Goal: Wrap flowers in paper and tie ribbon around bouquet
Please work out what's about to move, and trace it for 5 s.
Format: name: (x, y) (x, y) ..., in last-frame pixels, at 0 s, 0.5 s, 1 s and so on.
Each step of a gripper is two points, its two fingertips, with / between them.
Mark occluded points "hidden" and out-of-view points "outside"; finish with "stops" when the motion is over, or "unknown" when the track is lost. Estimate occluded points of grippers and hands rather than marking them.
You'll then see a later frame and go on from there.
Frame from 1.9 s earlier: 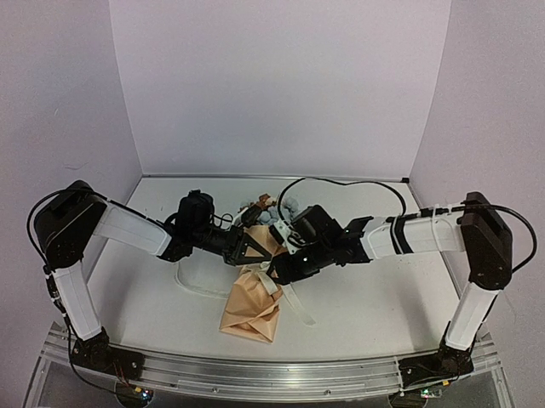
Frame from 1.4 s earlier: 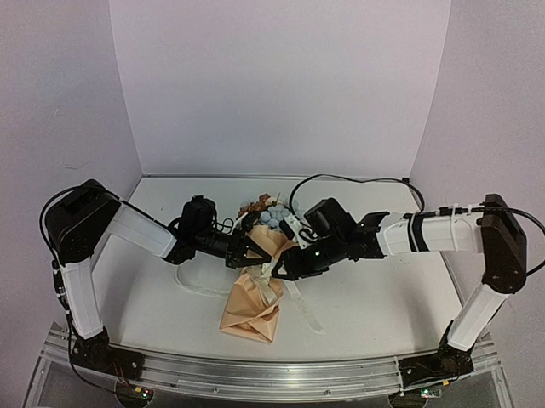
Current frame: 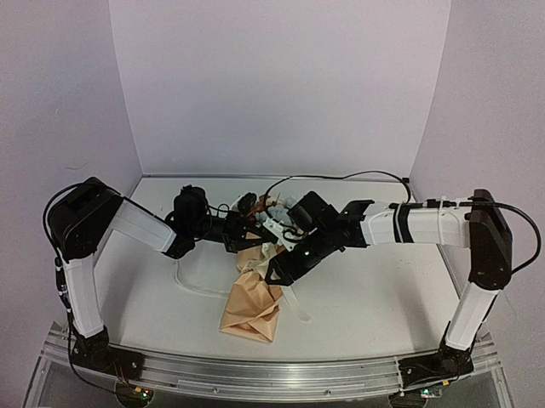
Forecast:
flower bouquet in peach paper: (259, 272) (259, 272) (259, 272) (263, 272) (271, 271) (277, 270) stops
left gripper: (276, 239)/(267, 242) (263, 242)/(260, 245) (249, 249)/(248, 252) (234, 256)/(232, 258) (227, 258)/(225, 261) (230, 257)/(228, 260) (235, 254)/(233, 258) (239, 250)/(237, 254) (241, 247)/(239, 251) stops
right gripper: (265, 280)/(267, 283) (276, 281)/(279, 285) (287, 280)/(290, 284) (298, 282)/(302, 286) (304, 282)/(308, 287) (305, 282)/(310, 293) (300, 271)/(304, 280) (292, 261)/(294, 265) (288, 263)/(291, 266) (292, 269)/(294, 273) (299, 273)/(302, 277)

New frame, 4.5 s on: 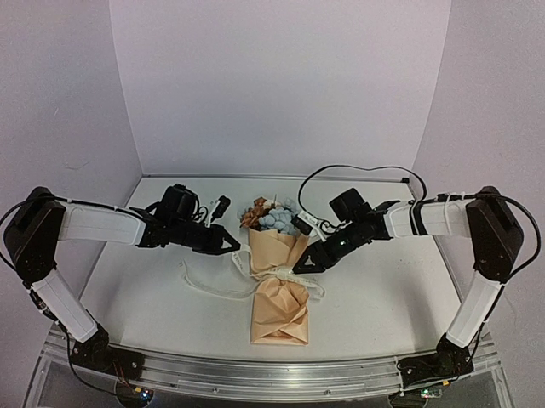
cream ribbon: (256, 277) (258, 277) (261, 282) (266, 281) (270, 281) (274, 280) (277, 280) (273, 279) (267, 277) (260, 275) (261, 275)
left gripper: (241, 246)/(239, 249) (242, 243)/(240, 247) (247, 247)/(245, 250) (249, 258)/(247, 261) (250, 268)/(249, 272) (252, 279)/(250, 283) (255, 282)/(254, 287) (255, 274)/(253, 278) (253, 261)/(251, 265) (250, 248)/(249, 252) (246, 254)/(245, 257)
right gripper: (292, 269)/(295, 273) (300, 274)/(302, 277) (309, 269)/(312, 273) (318, 269)/(321, 272) (328, 268)/(331, 272) (337, 267)/(340, 271) (339, 267)/(342, 271) (331, 269)/(334, 274) (321, 273)/(323, 277) (310, 276)/(313, 280) (314, 274)/(317, 279)

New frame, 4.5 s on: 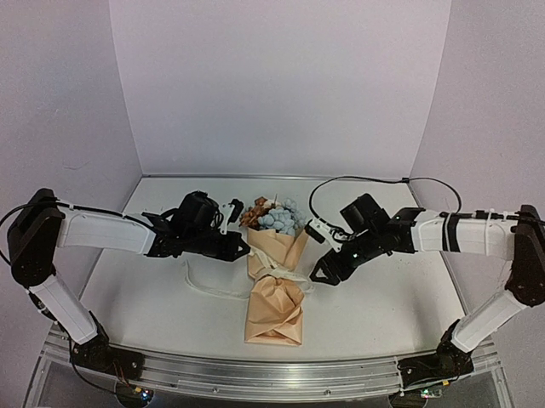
flower bouquet in peach paper: (274, 270) (278, 270) (281, 270) (285, 270) (289, 266) (286, 267) (277, 271) (272, 273) stops
cream ribbon: (260, 275) (261, 275) (262, 275) (263, 276) (261, 275) (255, 275) (250, 278) stops
left gripper: (250, 248)/(249, 252) (246, 254)/(245, 257) (242, 259)/(241, 262) (238, 264)/(236, 268) (233, 264)/(231, 268) (222, 265)/(221, 268) (212, 267)/(210, 270) (211, 267)/(209, 270) (213, 264)/(211, 268) stops
right gripper: (310, 276)/(313, 280) (314, 274)/(317, 279) (317, 272)/(321, 278) (321, 270)/(325, 277) (324, 267)/(328, 274) (323, 275)/(326, 280) (317, 289)/(320, 294) (313, 293)/(315, 298) (309, 302)/(313, 307) (303, 303)/(307, 308) (300, 296)/(303, 303)

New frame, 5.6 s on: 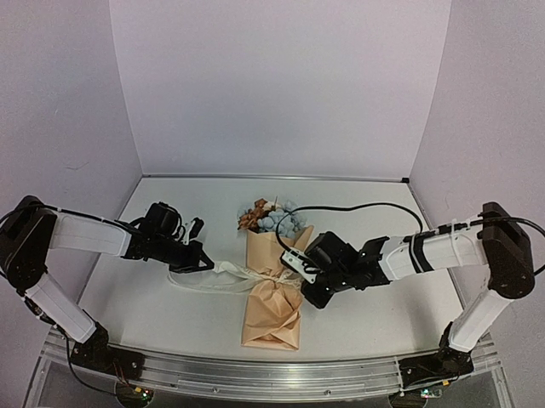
right gripper: (301, 290)/(305, 296) (315, 288)/(318, 294) (325, 285)/(328, 292) (325, 283)/(329, 291) (319, 286)/(323, 292) (313, 288)/(318, 293) (309, 285)/(314, 292) (304, 283)/(309, 291) (300, 284)/(304, 290) (298, 284)/(302, 289) (311, 287)/(314, 292)

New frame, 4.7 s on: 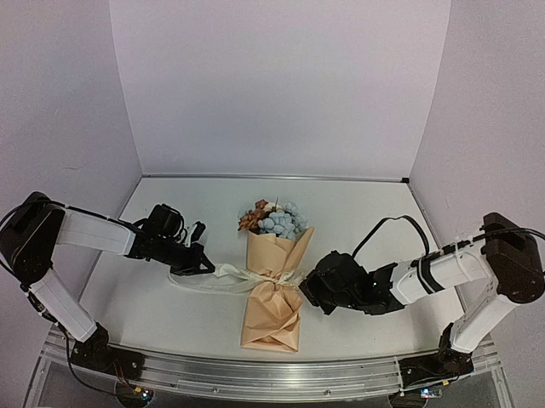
cream ribbon: (249, 279) (259, 284) (265, 284) (264, 282) (262, 284) (260, 285) (258, 284) (255, 282) (255, 279) (255, 277) (259, 280)
right gripper: (299, 285)/(302, 289) (322, 290)/(324, 295) (337, 296)/(339, 302) (335, 296)/(338, 301) (335, 295)/(337, 303) (326, 300)/(329, 309) (315, 301)/(319, 307) (307, 294)/(311, 300) (313, 280)/(315, 285) (314, 270)/(316, 275) (318, 266)/(321, 273)

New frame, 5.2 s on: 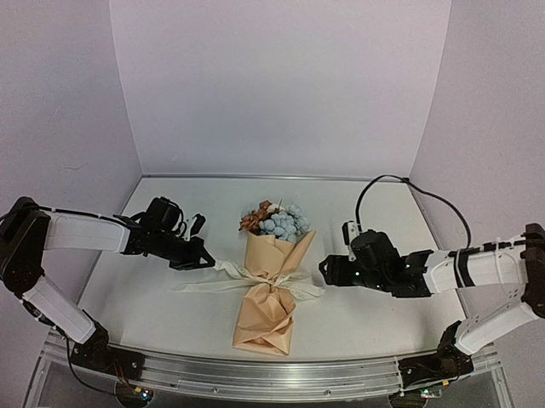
right gripper: (319, 265)/(323, 273) (313, 289)/(315, 293) (307, 275)/(310, 280) (302, 278)/(305, 282) (298, 280)/(300, 285) (297, 281)/(300, 285) (298, 285)/(301, 289) (309, 285)/(312, 289) (324, 284)/(326, 289) (322, 289)/(325, 294) (308, 300)/(312, 304)

